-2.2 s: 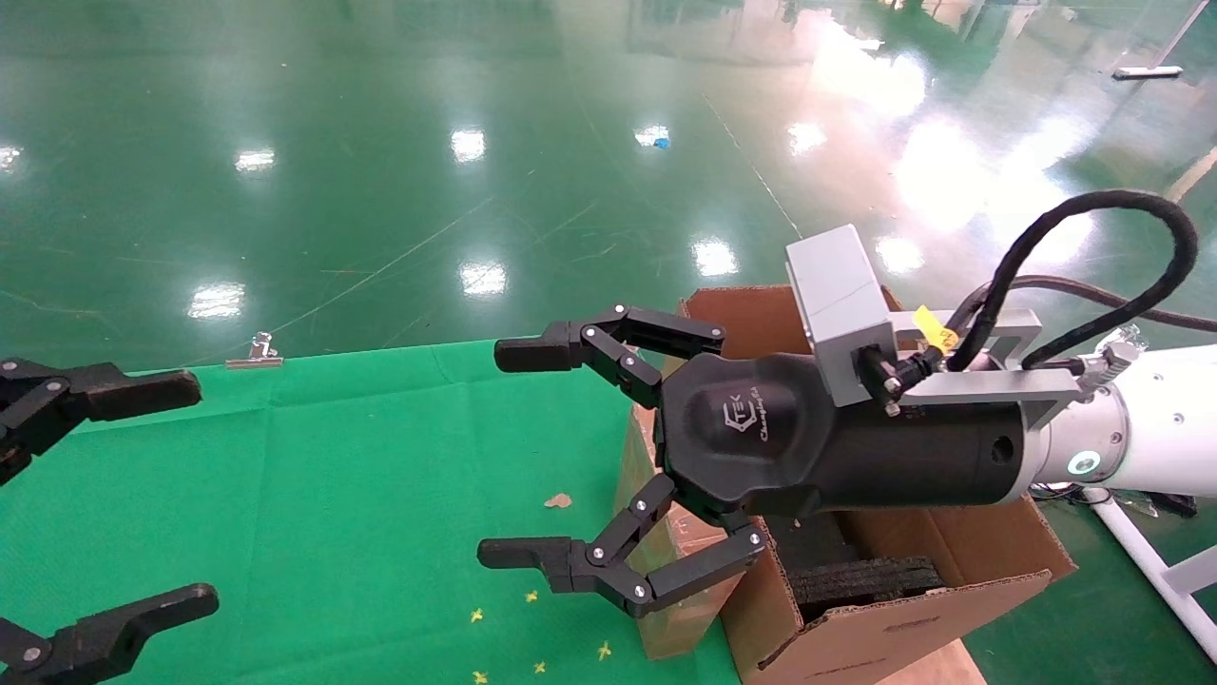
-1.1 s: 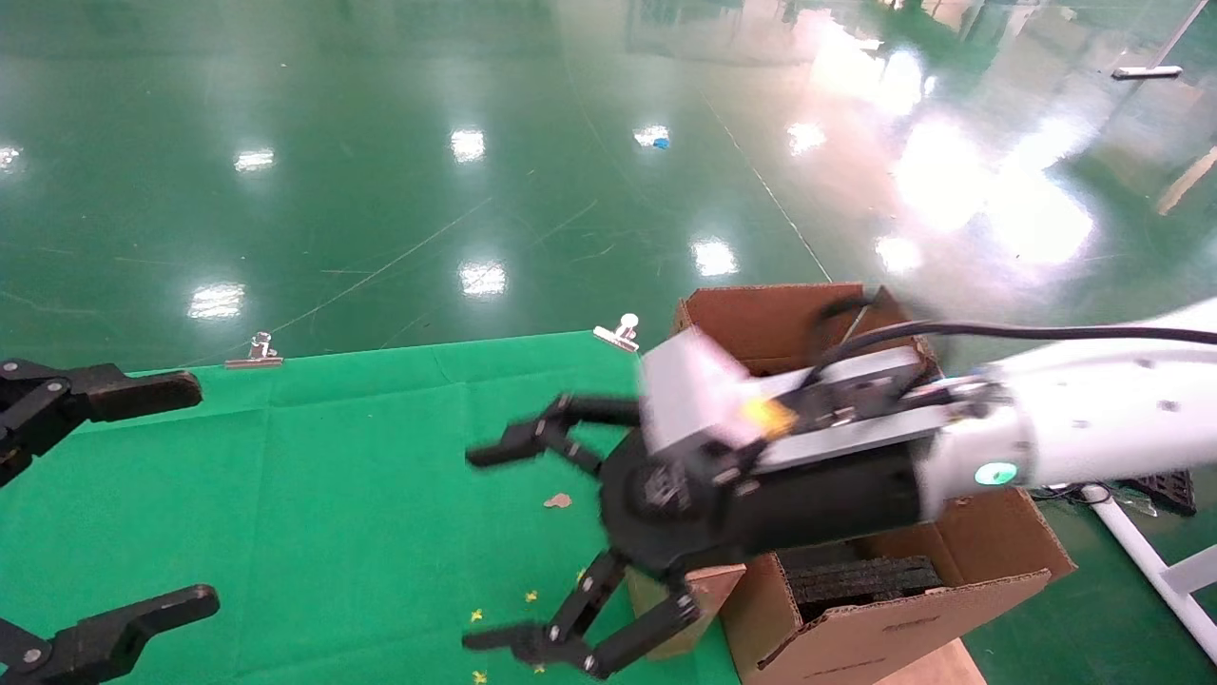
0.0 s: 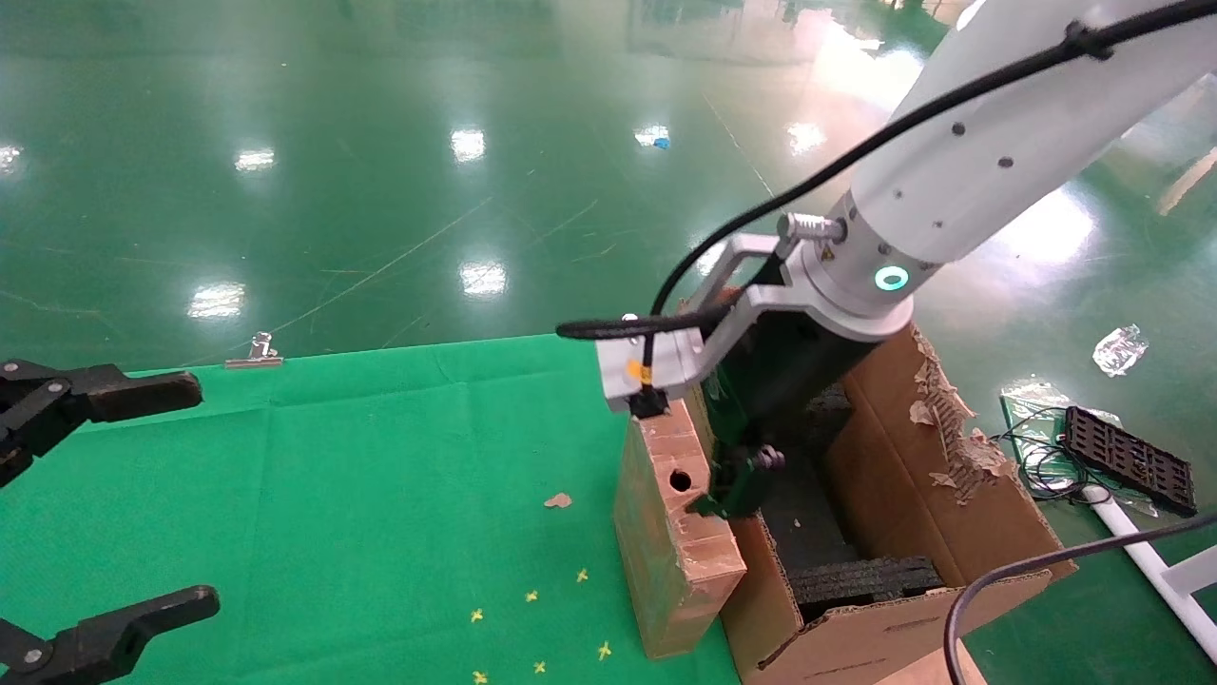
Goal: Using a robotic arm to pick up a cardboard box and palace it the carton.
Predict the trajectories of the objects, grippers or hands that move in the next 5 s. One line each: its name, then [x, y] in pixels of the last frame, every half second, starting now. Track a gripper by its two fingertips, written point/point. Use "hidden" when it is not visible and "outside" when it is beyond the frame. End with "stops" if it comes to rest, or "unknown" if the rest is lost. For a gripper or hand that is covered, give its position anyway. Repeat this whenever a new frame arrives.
small brown cardboard box: [677, 527] [677, 527] [677, 527] [677, 527] [677, 527] [680, 526] [682, 525] [716, 402] [758, 248] [839, 219] [926, 351]
robot's left gripper: outside/[44, 482] outside/[44, 482] outside/[44, 482] outside/[44, 482] outside/[44, 482] outside/[44, 482] [62, 682]/[55, 488] [91, 634]/[84, 511] [105, 586]/[102, 545] [106, 570]/[106, 559] [106, 573]/[105, 557]
robot's right gripper: [676, 525]/[654, 434] [703, 549]/[681, 461] [702, 544]/[685, 456] [679, 526]/[716, 458] [653, 535]/[713, 492] [658, 551]/[717, 508] [666, 560]/[717, 525] [665, 534]/[691, 517] [679, 297]/[692, 291] [866, 260]/[879, 256] [931, 376]/[945, 373]

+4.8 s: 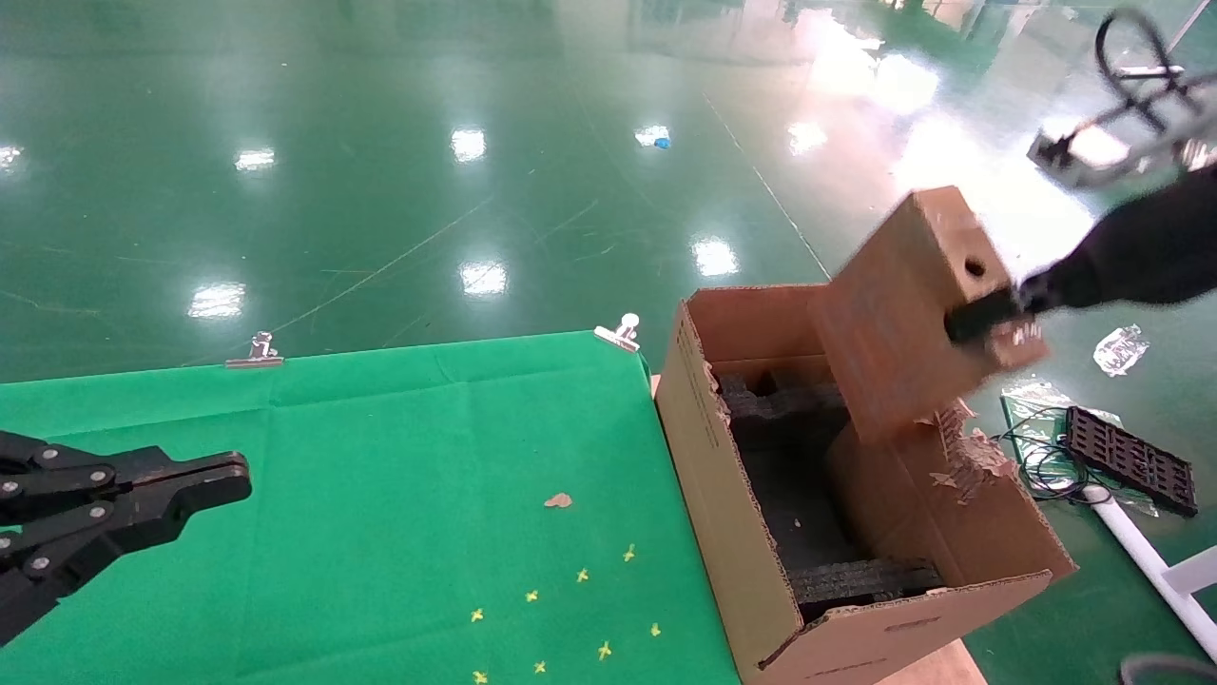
small brown cardboard box: [922, 314] [932, 407] [918, 445] [894, 468] [892, 470] [891, 472] [867, 514] [856, 525] stops
robot's left gripper: [106, 570]/[106, 559] [106, 583]/[103, 547] [93, 629]/[86, 514] [64, 680]/[57, 489] outside/[44, 482] stops
robot's right gripper: [919, 332]/[933, 329] [942, 418]/[956, 416] [937, 457]/[952, 455] [902, 491]/[915, 489] [888, 510]/[900, 508] [895, 500]/[909, 497] [892, 492]/[919, 486] [850, 364]/[896, 351] [827, 239]/[882, 215] [703, 287]/[747, 254] [591, 356]/[624, 305]

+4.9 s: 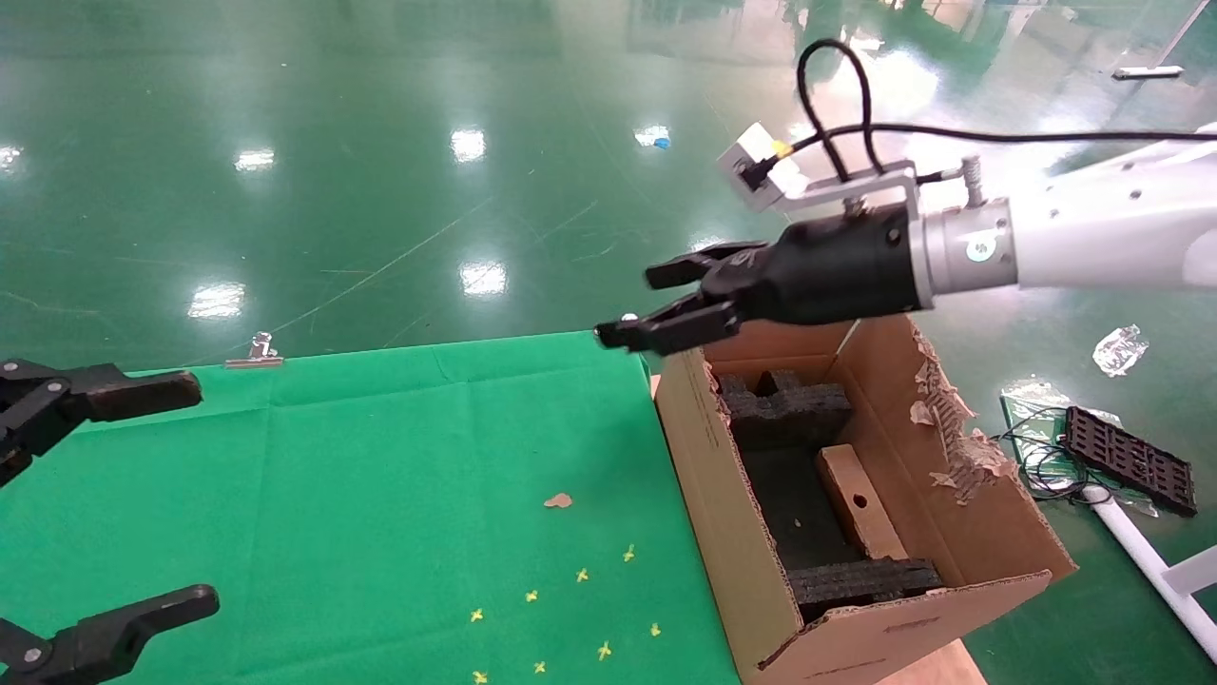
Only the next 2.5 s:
robot's right gripper: [610, 343]/[645, 297] [534, 411]/[559, 336] [505, 504]/[517, 377] [509, 574]/[513, 410] [508, 562]/[513, 403] [507, 558]/[513, 402]

